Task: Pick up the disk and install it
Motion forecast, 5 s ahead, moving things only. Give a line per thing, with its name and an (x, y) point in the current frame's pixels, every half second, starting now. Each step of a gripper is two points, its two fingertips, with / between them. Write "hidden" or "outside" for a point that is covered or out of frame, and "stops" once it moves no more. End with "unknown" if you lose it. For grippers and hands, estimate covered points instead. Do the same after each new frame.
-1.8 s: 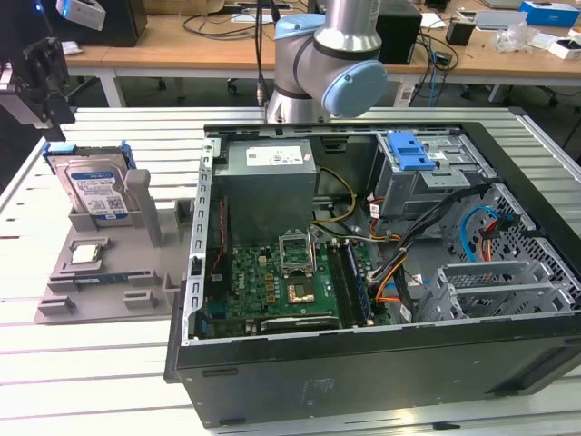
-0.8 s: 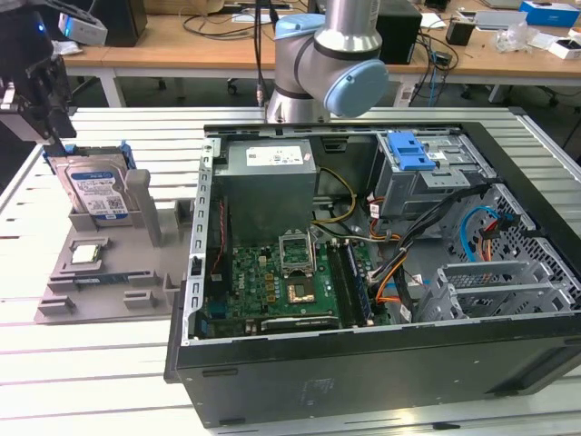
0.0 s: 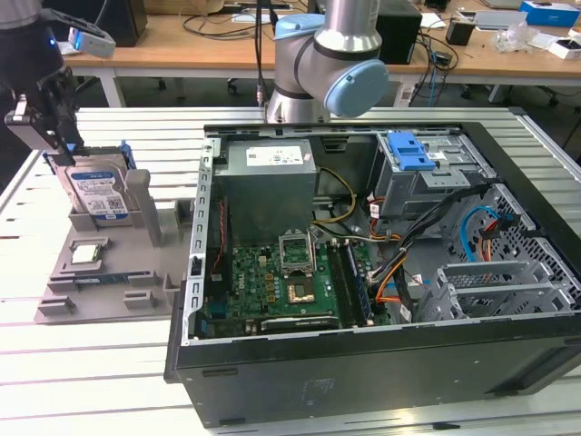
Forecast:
hard disk in blue caddy: (97, 187) (97, 187) (97, 187) (97, 187) (97, 187) (97, 187) (97, 187) (97, 186) (97, 185) (96, 185) (93, 176)
gripper: (77, 147)/(68, 164) (81, 155)/(73, 172) (84, 161)/(77, 178) (85, 163)/(78, 180) (85, 163)/(78, 180) (85, 166)/(79, 179) (84, 166)/(79, 178) (85, 166)/(80, 178) (85, 166)/(80, 178) (83, 164)/(78, 176) (80, 154)/(75, 166)

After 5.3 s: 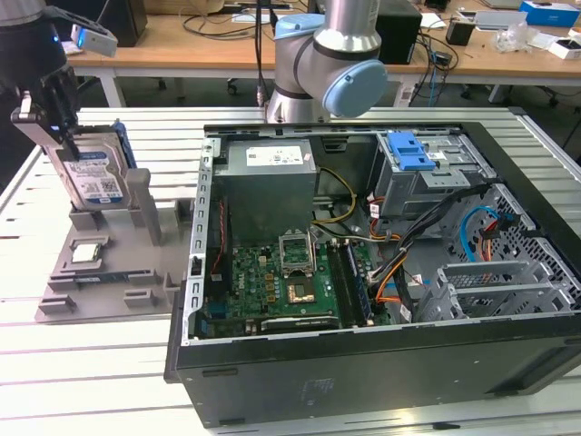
hard disk in blue caddy: (91, 169) (90, 166) (88, 163) (87, 159) (86, 156) (84, 153) (83, 150) (82, 146) (80, 142) (78, 136) (76, 128)
gripper: (77, 147)/(72, 159) (76, 144)/(71, 155) (75, 140)/(69, 152) (74, 136)/(68, 148) (72, 133)/(67, 145) (71, 129)/(65, 141) (69, 125)/(63, 137) (68, 122)/(62, 133) (66, 118)/(60, 129) (64, 111)/(58, 123) (61, 103)/(54, 114)

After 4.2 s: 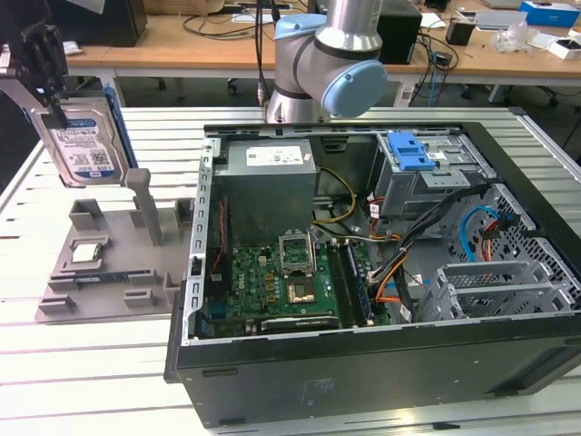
hard disk in blue caddy: (79, 140) (77, 133) (75, 126) (73, 118) (70, 111) (67, 103) (64, 98) (61, 91) (57, 83) (53, 70) (49, 57)
gripper: (65, 116)/(59, 127) (63, 109)/(56, 120) (59, 99)/(52, 110) (56, 92)/(49, 103) (53, 85)/(46, 96) (50, 76)/(42, 87) (47, 70)/(39, 80) (45, 64)/(37, 75) (41, 56)/(33, 66) (36, 43)/(28, 53) (30, 26)/(20, 35)

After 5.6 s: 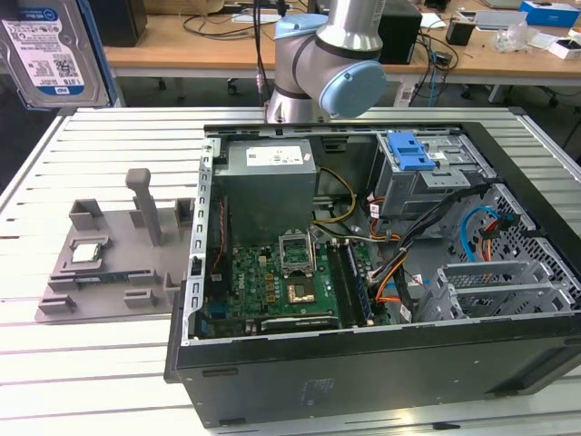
hard disk in blue caddy: (45, 42) (44, 40) (58, 40) (76, 41) (102, 41) (127, 42) (151, 42) (170, 42) (192, 42) (219, 42) (246, 43)
gripper: (22, 8)/(13, 17) (22, 6)/(12, 15) (33, 7)/(23, 16) (59, 7)/(51, 16) (85, 8)/(78, 17) (111, 9)/(106, 17) (133, 9)/(128, 18) (151, 10)/(148, 18) (176, 10)/(173, 19) (203, 11)/(202, 20) (232, 12)/(232, 21)

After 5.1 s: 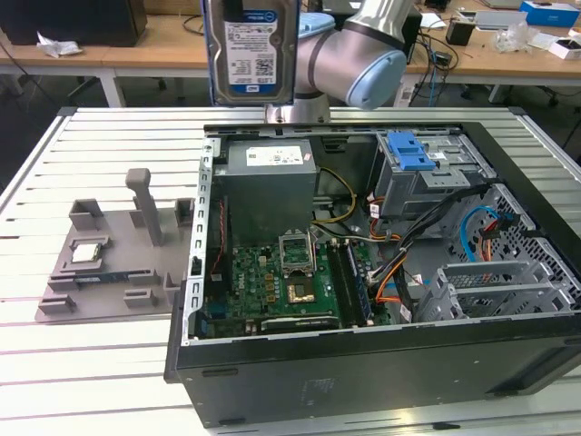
hard disk in blue caddy: (251, 43) (277, 43) (292, 43) (312, 44) (328, 44) (347, 45) (364, 45) (373, 47) (378, 51) (383, 54) (388, 58)
gripper: (236, 12)/(236, 21) (256, 13)/(257, 21) (279, 13)/(281, 22) (297, 14)/(300, 23) (315, 15)/(318, 23) (330, 15)/(334, 24) (349, 16)/(354, 24) (364, 16)/(369, 25) (366, 16)/(372, 25) (368, 18)/(374, 27) (373, 27)/(379, 37)

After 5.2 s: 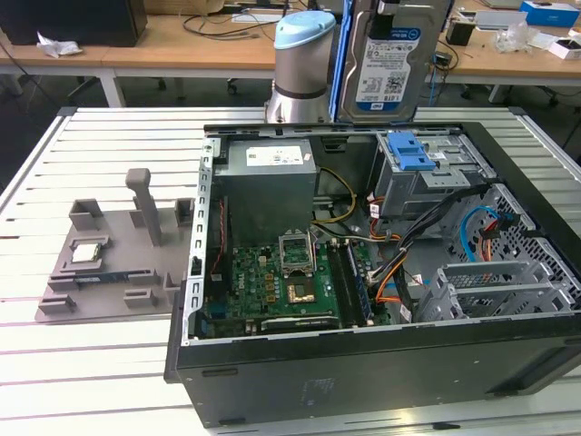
hard disk in blue caddy: (389, 59) (394, 67) (398, 75) (402, 83) (407, 93) (413, 104) (419, 114) (424, 124) (429, 134) (433, 143) (437, 151)
gripper: (374, 29)/(381, 39) (378, 36)/(385, 46) (384, 47)/(391, 59) (387, 54)/(395, 65) (391, 62)/(400, 75) (396, 71)/(405, 85) (401, 83)/(411, 98) (407, 94)/(417, 111) (411, 103)/(422, 120) (414, 110)/(426, 128) (419, 120)/(430, 139)

